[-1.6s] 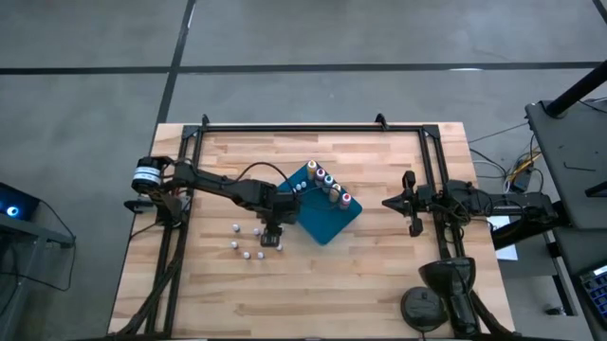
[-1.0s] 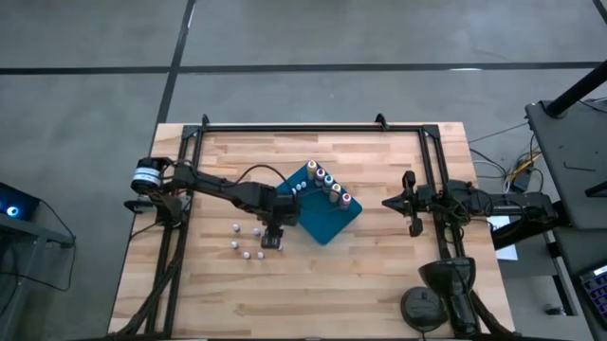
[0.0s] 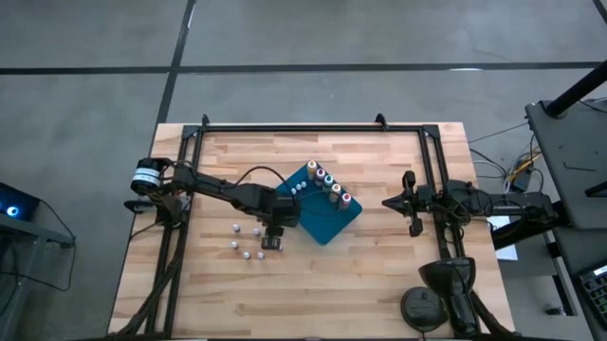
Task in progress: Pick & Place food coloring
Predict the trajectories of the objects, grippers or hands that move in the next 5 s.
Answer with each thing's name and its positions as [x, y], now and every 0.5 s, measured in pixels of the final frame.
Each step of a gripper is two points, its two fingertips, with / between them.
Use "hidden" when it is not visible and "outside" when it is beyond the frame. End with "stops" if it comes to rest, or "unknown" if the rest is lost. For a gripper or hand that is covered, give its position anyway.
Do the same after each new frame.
robot's left gripper: [287, 226]/[286, 231] [286, 226]/[286, 228] [287, 220]/[287, 222] [291, 198]/[291, 200] [294, 192]/[294, 194] stops

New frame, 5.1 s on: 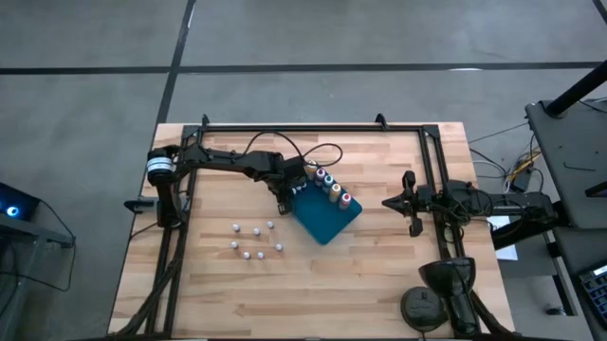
robot's left gripper: [292, 193]/[293, 196] [292, 193]/[293, 196] [292, 191]/[293, 198] [291, 186]/[293, 194] [290, 195]/[290, 203] [283, 212]/[282, 221] [276, 219]/[274, 227] [273, 217]/[270, 225] [276, 218]/[273, 226] stops

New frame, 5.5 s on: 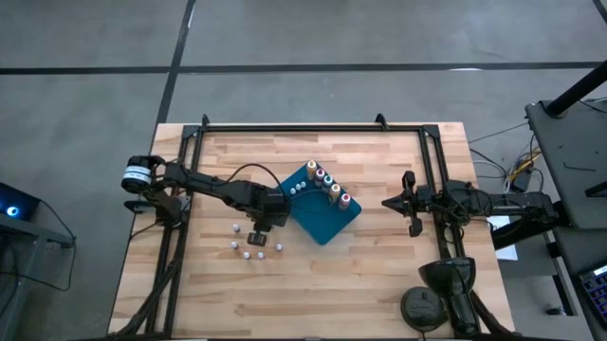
robot's left gripper: [275, 223]/[274, 226] [275, 216]/[274, 219] [284, 204]/[284, 207] [305, 195]/[304, 197] [310, 192]/[310, 194] [312, 185]/[311, 187] stops

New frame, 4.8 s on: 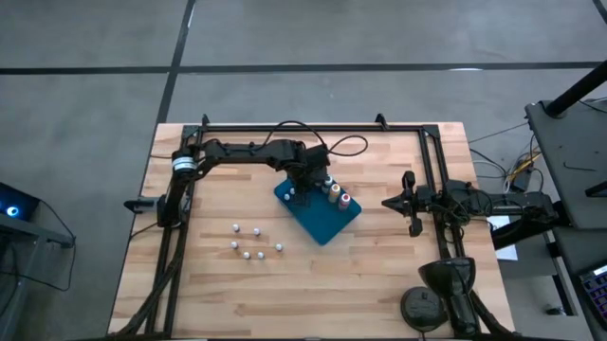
robot's left gripper: [311, 184]/[310, 187] [313, 185]/[313, 187] [311, 186]/[311, 188] [312, 186]/[312, 188] [312, 186]/[312, 188] [312, 185]/[312, 190] [312, 184]/[312, 189] [309, 181]/[309, 186] [304, 182]/[304, 188] [293, 195]/[292, 200] [275, 211]/[273, 216]

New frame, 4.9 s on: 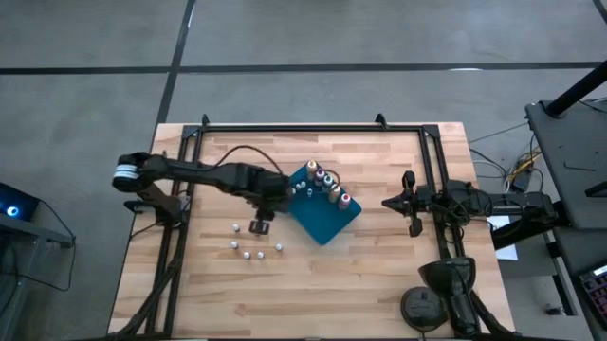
robot's left gripper: [279, 207]/[278, 213] [265, 220]/[262, 226] [263, 220]/[259, 230] [261, 228]/[255, 239] [261, 226]/[256, 237] [263, 226]/[258, 237] [263, 226]/[259, 235] [264, 227]/[260, 235] [262, 228]/[260, 233] [262, 222]/[261, 225] [268, 205]/[267, 208]

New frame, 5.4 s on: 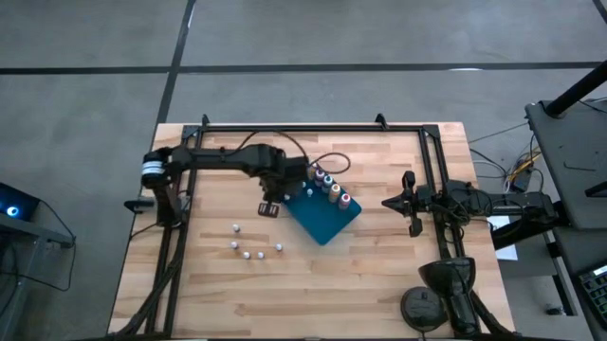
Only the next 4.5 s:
robot's left gripper: [281, 194]/[280, 197] [300, 188]/[300, 191] [302, 191]/[303, 194] stops

